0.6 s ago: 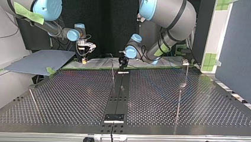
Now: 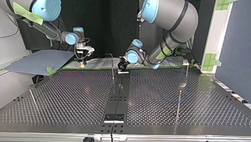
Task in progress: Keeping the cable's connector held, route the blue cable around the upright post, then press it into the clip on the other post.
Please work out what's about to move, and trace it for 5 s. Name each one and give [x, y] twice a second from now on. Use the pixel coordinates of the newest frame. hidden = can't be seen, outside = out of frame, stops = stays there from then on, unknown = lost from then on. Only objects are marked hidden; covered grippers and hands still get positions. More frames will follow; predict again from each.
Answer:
robot's left gripper: [118, 70] [120, 72] [123, 74] [123, 72] [122, 68] [119, 64] [118, 59] [116, 59] [117, 58] [118, 58] [116, 54]
robot's right gripper: [83, 65] [81, 68] [81, 69] stops

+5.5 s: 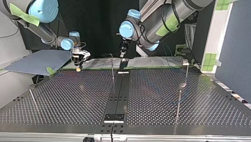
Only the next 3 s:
robot's left gripper: [121, 53] [126, 52] [131, 47] [136, 40] stops

